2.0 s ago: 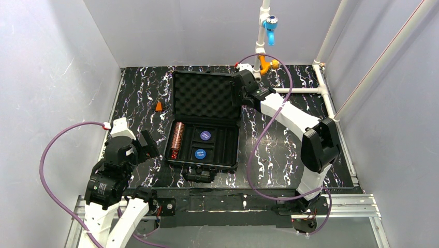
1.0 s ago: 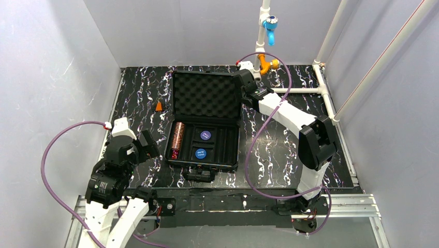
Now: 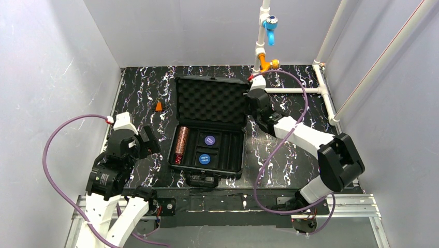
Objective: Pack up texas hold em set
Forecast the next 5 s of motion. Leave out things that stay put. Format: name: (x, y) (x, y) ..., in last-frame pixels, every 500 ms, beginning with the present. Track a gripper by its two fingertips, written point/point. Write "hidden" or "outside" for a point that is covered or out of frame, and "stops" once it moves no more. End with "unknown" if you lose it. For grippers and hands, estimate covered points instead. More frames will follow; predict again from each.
black poker case: (209, 131) (206, 138) (202, 144) (198, 150) (194, 156) (193, 158) (193, 160) (196, 157) (199, 154) (202, 150) (203, 146)
left gripper: (132, 132)/(147, 126) (136, 118)/(151, 113) (139, 112)/(154, 106) (143, 106)/(157, 100) (145, 103)/(160, 97) (144, 114)/(159, 109) (143, 126)/(158, 121) (148, 124)/(162, 120) (153, 122)/(166, 118) (158, 119)/(170, 116) (163, 110)/(175, 106)
right gripper: (246, 96)/(249, 93) (241, 114)/(246, 111) (236, 128)/(241, 126) (231, 143)/(236, 140) (227, 156)/(233, 153) (229, 163)/(237, 157) (231, 170)/(241, 161) (229, 164)/(236, 152) (227, 158)/(231, 142) (225, 152)/(226, 132) (227, 151)/(228, 130)

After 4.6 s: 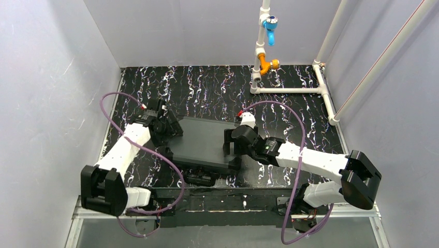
black poker case: (202, 149) (204, 146) (205, 143) (206, 143) (206, 143) (206, 143) (206, 143) (206, 143) (208, 142) (210, 141) (213, 140)
left gripper: (160, 115)/(171, 112) (163, 109)/(176, 105) (167, 103)/(180, 99) (158, 112)/(171, 108) (157, 133)/(168, 129) (164, 146)/(172, 143) (173, 157)/(178, 155) (177, 158)/(181, 157) (180, 157)/(184, 156) (183, 156)/(187, 154) (184, 155)/(188, 153)
right gripper: (226, 151)/(227, 130) (228, 151)/(228, 130) (229, 151)/(229, 131) (221, 151)/(217, 129) (209, 144)/(206, 126) (206, 144)/(204, 131) (206, 145)/(205, 138) stops

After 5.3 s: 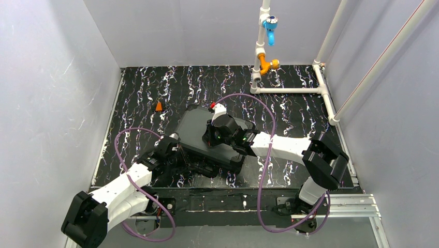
black poker case: (213, 140) (213, 140) (214, 139) (217, 137) (217, 137) (217, 137) (217, 137) (217, 137) (219, 134) stops
left gripper: (184, 155)/(188, 153) (185, 161)/(189, 160) (186, 161)/(191, 160) (188, 155)/(192, 155) (189, 153)/(193, 153) (191, 151)/(195, 151) (193, 149)/(197, 148) (195, 146)/(198, 146) (199, 145)/(202, 144) (200, 143)/(204, 142) (195, 139)/(199, 138)

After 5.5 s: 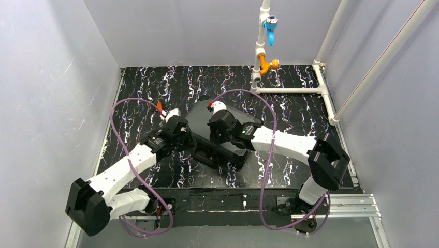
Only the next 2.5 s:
left gripper: (190, 135)/(194, 134) (172, 119)/(182, 115) (152, 116)/(168, 112) (141, 123)/(161, 121) (129, 127)/(162, 125) (123, 129)/(163, 127)
right gripper: (213, 141)/(210, 136) (215, 137)/(210, 123) (215, 124)/(228, 121) (237, 125)/(251, 124) (254, 142)/(267, 142) (261, 150)/(274, 151)

